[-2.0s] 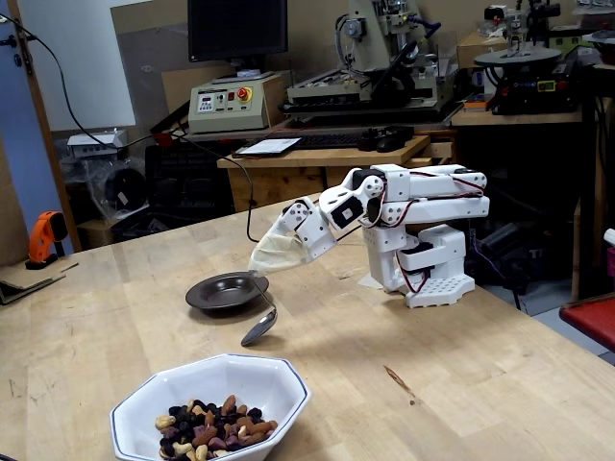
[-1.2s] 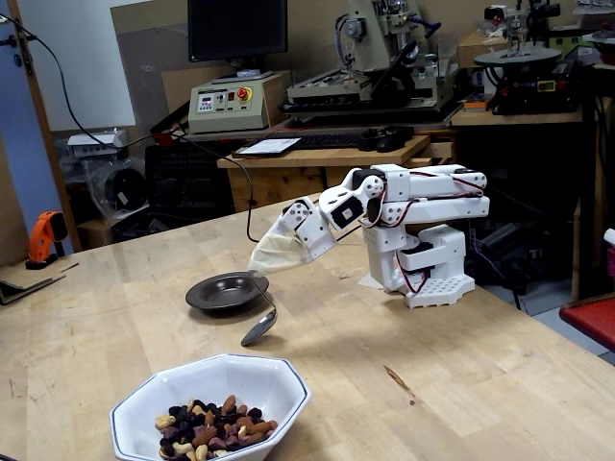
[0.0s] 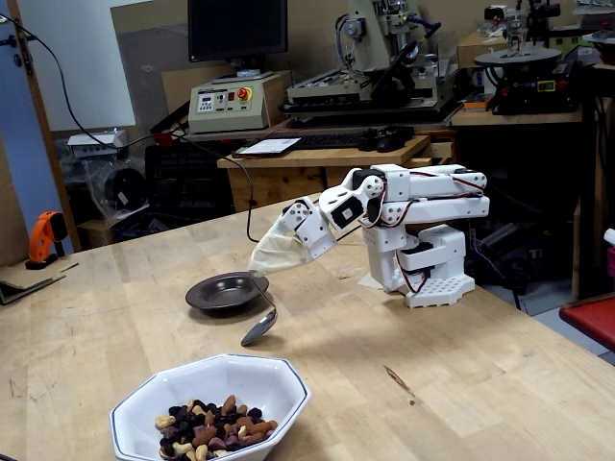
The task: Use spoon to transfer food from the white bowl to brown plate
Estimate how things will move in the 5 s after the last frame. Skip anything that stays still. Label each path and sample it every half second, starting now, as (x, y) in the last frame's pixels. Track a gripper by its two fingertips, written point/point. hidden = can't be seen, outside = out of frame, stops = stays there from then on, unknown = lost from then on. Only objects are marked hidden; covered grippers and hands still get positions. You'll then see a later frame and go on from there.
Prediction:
bent metal spoon: (261, 317) (261, 317) (266, 315) (255, 272) (270, 234) (278, 232) (248, 255) (219, 278) (233, 289) (252, 299) (245, 312)
white taped robot gripper: (250, 270)/(255, 276) (250, 270)/(255, 276) (252, 269)/(257, 274) (238, 224)/(242, 230) (247, 184)/(252, 189) (250, 180)/(256, 185) (217, 206)/(223, 211) (183, 232)/(189, 238) (193, 248)/(200, 252) (225, 257)/(232, 261) (214, 268)/(220, 272)

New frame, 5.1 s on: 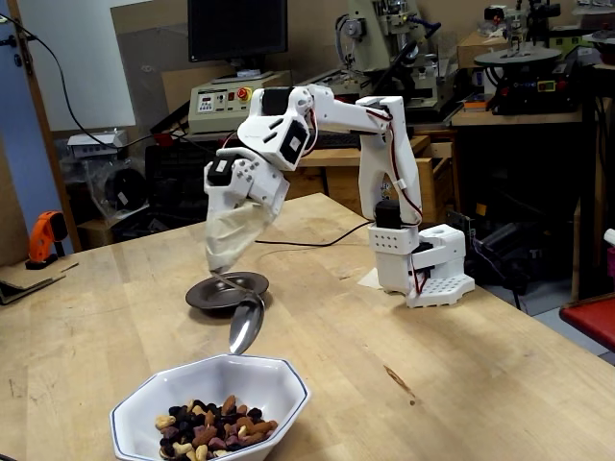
bent metal spoon: (243, 315) (232, 330) (216, 346) (210, 348) (227, 354) (250, 358) (250, 377) (246, 383) (234, 380) (209, 383) (209, 384)
brown almond: (229, 404) (229, 404) (229, 404) (229, 404) (229, 404) (229, 404) (224, 403) (219, 405) (211, 404) (200, 416) (200, 417)
white taped robot gripper: (211, 270)/(218, 274) (199, 284)/(206, 288) (181, 306)/(188, 311) (180, 310)/(186, 314) (197, 317)/(205, 321) (216, 323)/(224, 326) (215, 346)/(223, 349) (209, 354)/(217, 357) (196, 350)/(203, 353) (175, 343)/(182, 348) (174, 343)/(181, 348)

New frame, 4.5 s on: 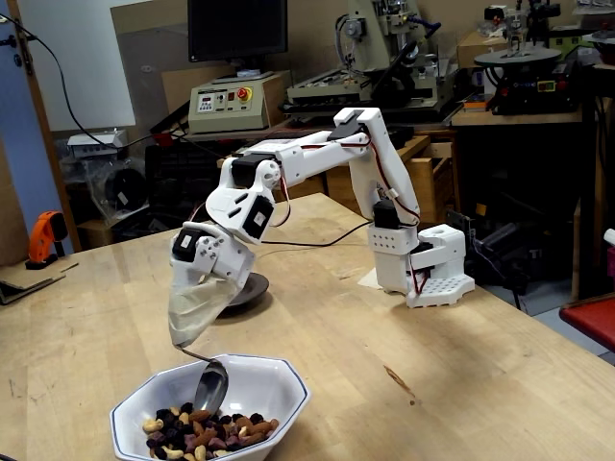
bent metal spoon: (209, 383) (209, 384) (209, 385) (209, 386) (206, 402) (198, 403) (204, 400) (200, 397) (189, 392) (174, 381) (143, 342)
brown almond: (200, 416) (200, 417) (199, 419) (199, 421) (192, 432) (186, 436) (188, 435) (185, 430) (178, 421) (156, 413) (105, 416)
reddish dried fruit piece: (190, 439) (190, 439) (190, 439) (190, 439) (179, 444) (173, 447) (175, 446) (171, 441) (166, 435) (161, 416) (122, 372)
white taped robot gripper: (175, 343)/(182, 348) (174, 343)/(181, 348) (174, 344)/(181, 348) (173, 344)/(181, 349) (169, 360)/(177, 365) (165, 358)/(173, 363) (174, 353)/(181, 358) (172, 348)/(179, 353) (165, 341)/(172, 347) (151, 328)/(158, 334) (131, 282)/(137, 289)

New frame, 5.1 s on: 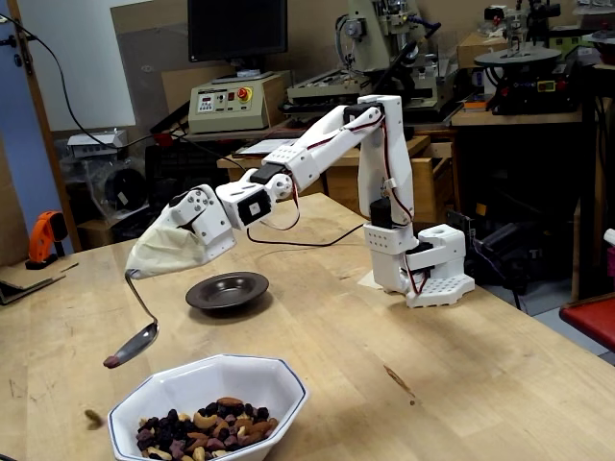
bent metal spoon: (135, 332) (130, 293) (128, 250) (138, 223) (157, 225) (173, 224) (189, 226) (206, 238) (225, 254) (232, 258) (239, 262)
brown almond: (93, 417) (78, 420) (69, 422) stops
reddish dried fruit piece: (112, 362) (103, 318) (99, 271) (111, 241) (136, 244) (153, 243) (170, 244) (188, 257) (209, 277) hidden hidden
white taped robot gripper: (127, 271)/(133, 279) (126, 230)/(131, 238) (129, 191)/(133, 198) (140, 172)/(143, 180) (155, 178)/(157, 186) (169, 180)/(171, 187) (183, 182)/(186, 189) (198, 194)/(201, 201) (211, 212)/(215, 218) (215, 216)/(220, 223) (222, 220)/(227, 226)

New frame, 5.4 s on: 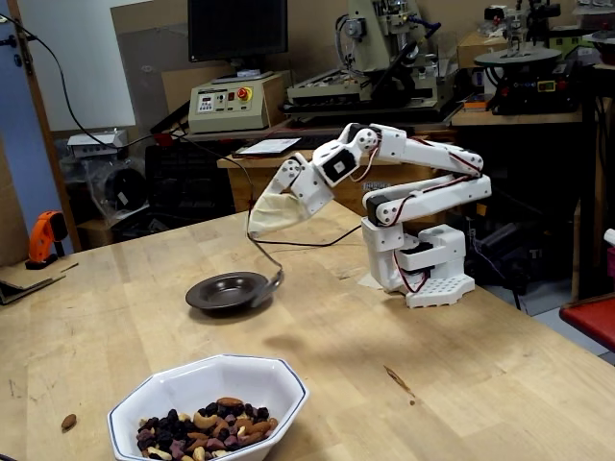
bent metal spoon: (269, 278) (319, 287) (325, 290) (275, 272) (263, 262) stops
white taped robot gripper: (248, 231)/(253, 237) (289, 247)/(295, 252) (295, 252)/(301, 256) (261, 221)/(266, 227) (253, 209)/(258, 216) stops

